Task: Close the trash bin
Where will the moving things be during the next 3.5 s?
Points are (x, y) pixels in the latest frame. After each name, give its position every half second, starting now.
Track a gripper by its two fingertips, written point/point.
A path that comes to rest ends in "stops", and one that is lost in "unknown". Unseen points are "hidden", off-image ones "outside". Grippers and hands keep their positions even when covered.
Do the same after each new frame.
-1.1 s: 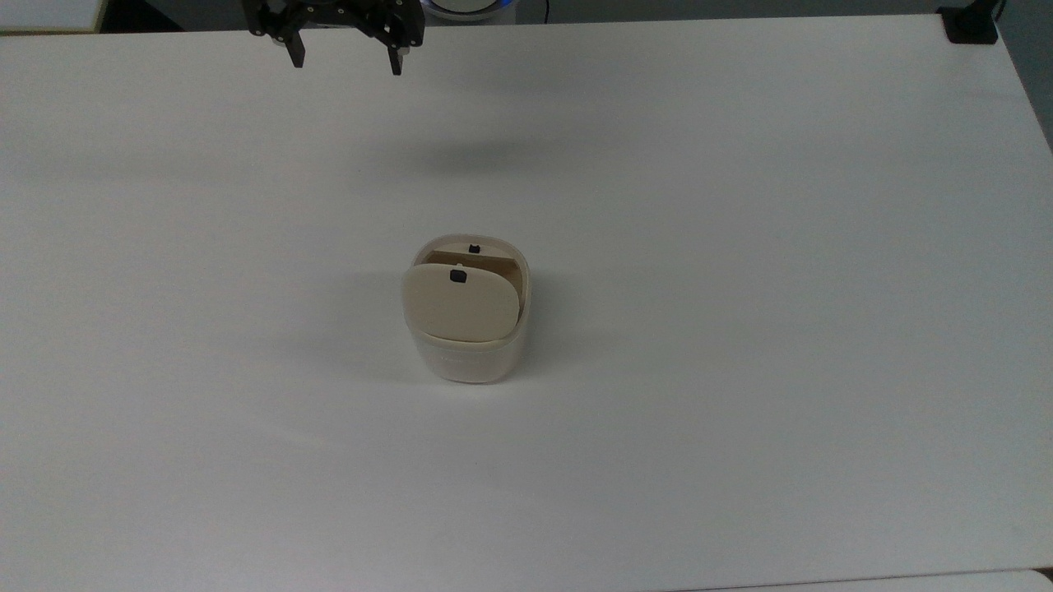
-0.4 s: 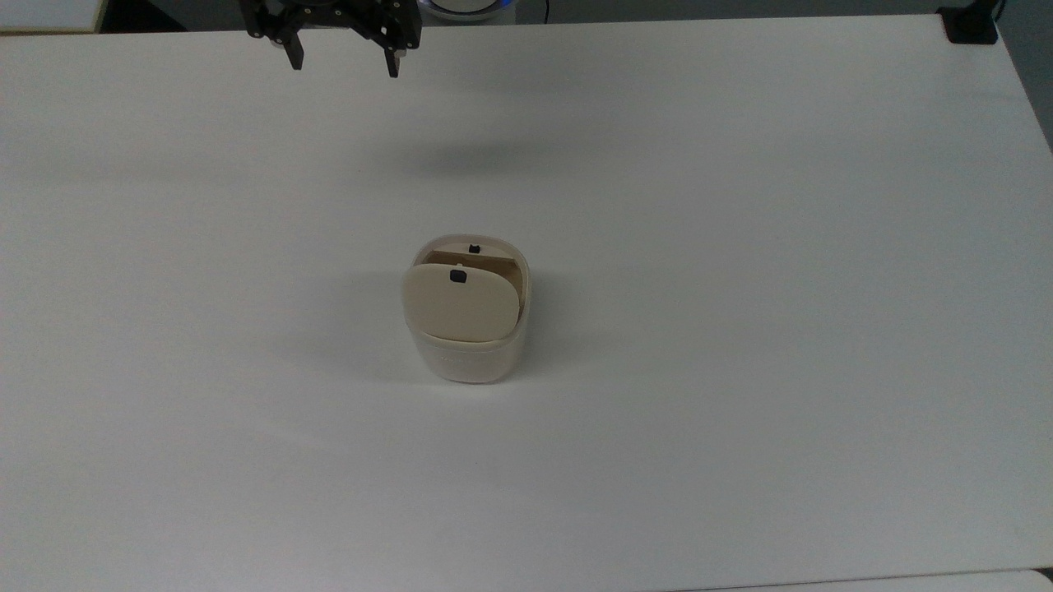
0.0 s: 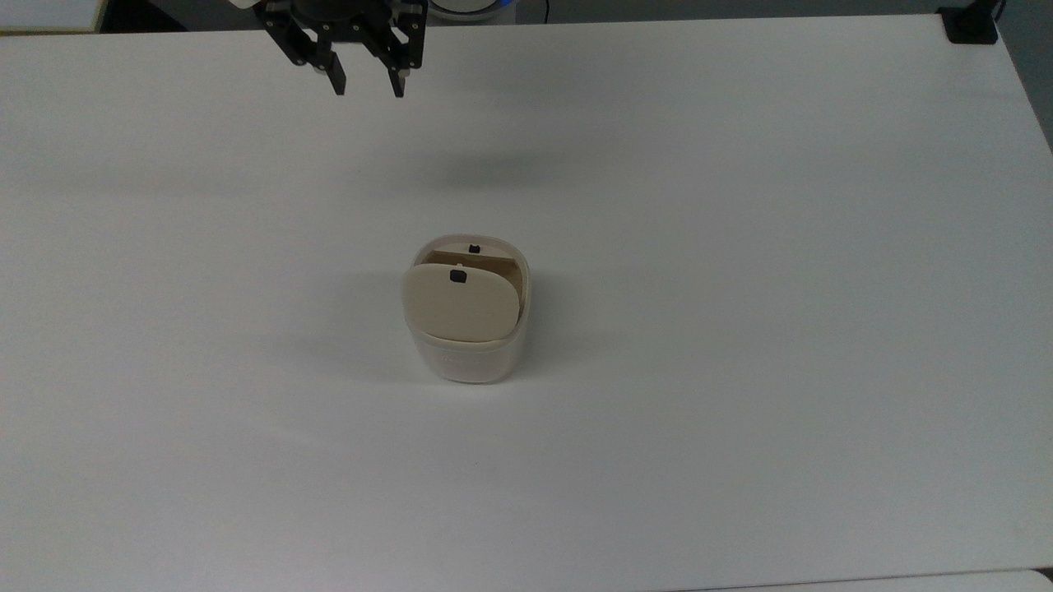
gripper: (346, 93)/(401, 94) (373, 163)/(383, 163) (410, 260)/(411, 260) (453, 303)/(453, 303) (473, 262)/(473, 262) (475, 271)/(475, 271) (460, 266)/(462, 266) (398, 155)/(434, 155)

